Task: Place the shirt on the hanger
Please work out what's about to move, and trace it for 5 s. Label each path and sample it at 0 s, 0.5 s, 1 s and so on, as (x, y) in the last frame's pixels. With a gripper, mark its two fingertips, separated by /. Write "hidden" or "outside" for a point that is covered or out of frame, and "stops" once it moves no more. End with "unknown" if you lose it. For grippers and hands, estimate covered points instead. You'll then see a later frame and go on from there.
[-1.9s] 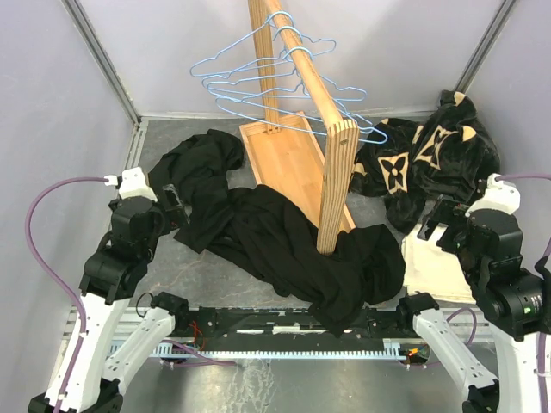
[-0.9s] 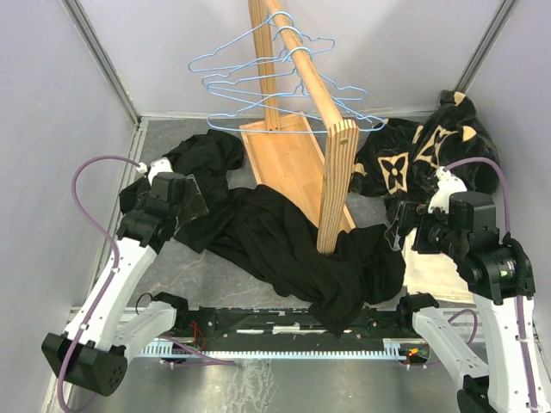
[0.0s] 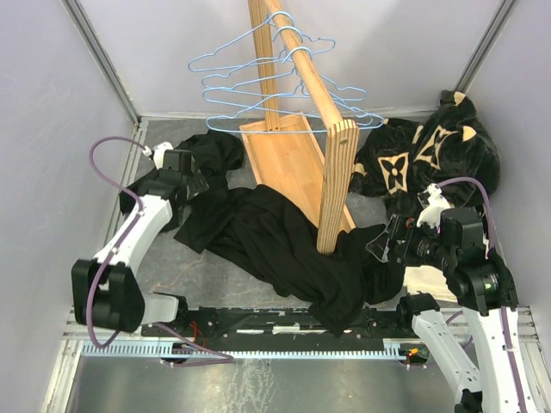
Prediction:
wooden clothes rack: (303, 138) (303, 138) (303, 138) (303, 138) (303, 138) (303, 138) (301, 137) (307, 136) (327, 129) (343, 125) (343, 124)
black button-up shirt: (308, 252) (308, 252) (308, 252) (308, 252) (308, 252) (308, 252) (307, 252) (309, 253) (321, 255) (331, 256) (332, 256)
crumpled black garment: (189, 183) (189, 185) (188, 190) (183, 198) (181, 202) stops
robot's left gripper: (170, 199)/(196, 185) (160, 196)/(180, 181) (179, 190)/(179, 190) (173, 202)/(173, 202) (176, 212)/(176, 212) stops
robot's right gripper: (368, 245)/(394, 247) (365, 249)/(390, 251) (368, 249)/(390, 252) (367, 257)/(390, 256) (366, 264)/(386, 243) (350, 221)/(375, 210) (304, 236)/(332, 214) (316, 208)/(349, 203) (373, 198)/(405, 203) (407, 191)/(429, 198) (405, 188)/(422, 191)

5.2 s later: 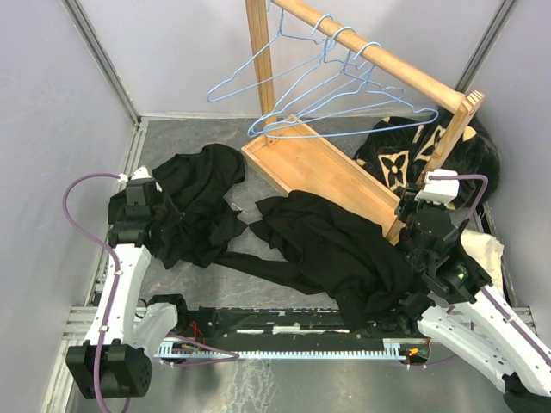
wooden clothes rack: (343, 124) (322, 114) (317, 115) (306, 129) (278, 116) (253, 104) (240, 104) (236, 107) stops
black button-up shirt: (332, 256) (330, 252) (329, 254) (326, 264) (318, 253) (311, 233) (309, 216) (307, 207) stops
crumpled black garment: (182, 206) (186, 219) (186, 222) (184, 227) (183, 228) (183, 228) (183, 227) (183, 225) (183, 224) (183, 223) (187, 220)
robot's left gripper: (179, 212)/(179, 212) (172, 215)/(172, 215) (173, 218)/(173, 218) (179, 217)/(179, 217) (182, 218)/(182, 218) (184, 219)/(184, 219) (183, 220)/(183, 220) (184, 219)/(184, 219) (192, 210)/(192, 210) (197, 207)/(197, 207) (227, 203)/(227, 203)
robot's right gripper: (405, 188)/(422, 190) (389, 167)/(404, 167) (387, 174)/(403, 173) (383, 194)/(400, 191) (350, 165)/(366, 161) (326, 137)/(341, 133) (322, 104)/(332, 103) (325, 126)/(348, 121) (336, 177)/(364, 172) (316, 205)/(335, 202) (297, 208)/(297, 208)

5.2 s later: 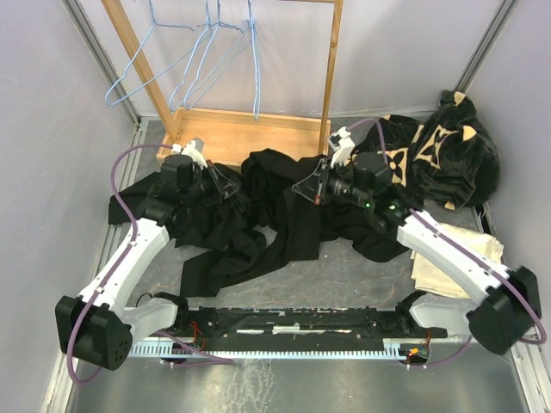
black button-up shirt: (306, 209) (306, 212) (307, 213) (303, 224) (298, 235) (296, 238) (298, 238) (299, 238) (285, 237) (242, 240) (248, 244)
crumpled black garment: (189, 219) (190, 220) (191, 222) (191, 223) (189, 224) (188, 224) (188, 224) (188, 224) (188, 224) (169, 227) (169, 227)
robot's left gripper: (238, 187)/(238, 187) (216, 207)/(234, 198) (198, 216)/(217, 204) (205, 220)/(218, 212) (207, 220)/(215, 215) (181, 210)/(202, 198) (179, 216)/(200, 204) stops
robot's right gripper: (295, 187)/(295, 187) (313, 203)/(336, 198) (320, 206)/(345, 201) (310, 226)/(319, 224) (276, 251)/(281, 249) (289, 224)/(315, 213) (350, 231)/(380, 229) (337, 232)/(360, 232) (310, 240)/(311, 240) (233, 234)/(244, 230) (282, 214)/(311, 205)

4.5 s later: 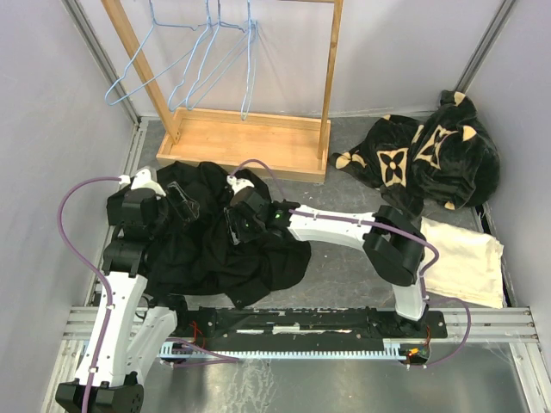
wooden clothes rack: (236, 107) (236, 107) (236, 107) (236, 107) (236, 107) (236, 107) (238, 109) (240, 113) (239, 118) stops
black button-up shirt: (240, 240) (249, 244) (252, 246) (252, 246) (252, 246) (252, 246) (252, 246) (252, 247) (254, 253) (256, 259) (256, 259)
crumpled black garment: (169, 227) (169, 227) (169, 227) (169, 227) (169, 227) (169, 227) (169, 228) (169, 231) (169, 236) (170, 242) (170, 242)
robot's right gripper: (232, 234)/(244, 230) (283, 214)/(312, 205) (315, 196)/(345, 199) (321, 170)/(344, 175) (321, 158)/(334, 162) (324, 161)/(330, 164) (324, 163)/(329, 164) (327, 172)/(333, 172) (330, 183)/(335, 183) (323, 183)/(343, 182) (346, 197)/(371, 202)

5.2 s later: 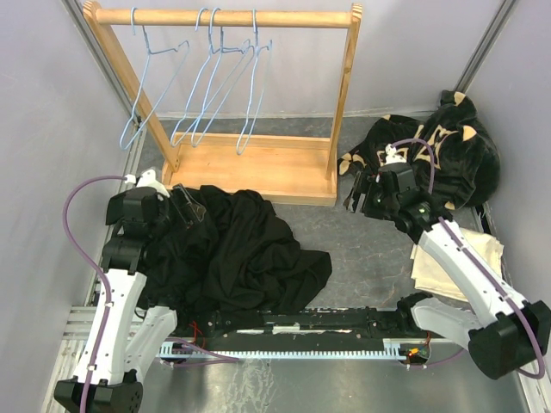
black button-up shirt: (256, 259) (256, 259) (256, 259) (256, 259) (267, 261) (293, 260) (306, 260) stops
robot's right gripper: (346, 203)/(371, 208) (293, 240)/(318, 237) (244, 255)/(269, 252) (223, 260)/(243, 257) (284, 233)/(284, 233) (358, 230)/(371, 230) (318, 228)/(346, 216) (304, 233)/(325, 221) (335, 199)/(335, 199) (297, 211)/(320, 198) (278, 225)/(295, 208)

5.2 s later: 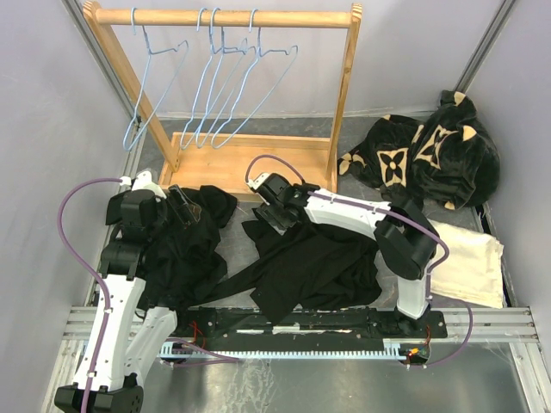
black button-up shirt: (308, 260) (308, 247) (308, 227) (320, 190) (342, 151) (322, 213) (316, 247) (316, 255) stops
robot's left gripper: (178, 216)/(199, 208) (178, 217)/(199, 208) (179, 217)/(200, 208) (179, 216)/(200, 207) (179, 215)/(200, 207) (194, 212)/(214, 207) (210, 207)/(227, 208) (207, 208)/(225, 205) (210, 215)/(227, 210) stops
robot's right gripper: (284, 224)/(298, 209) (312, 190)/(312, 190) (334, 135)/(334, 135) (369, 50)/(369, 50) (366, 22)/(366, 22) (325, 144)/(325, 144) (319, 193)/(319, 193) (334, 243)/(358, 232) (314, 237)/(337, 219) (315, 250)/(329, 231) (331, 234)/(331, 234)

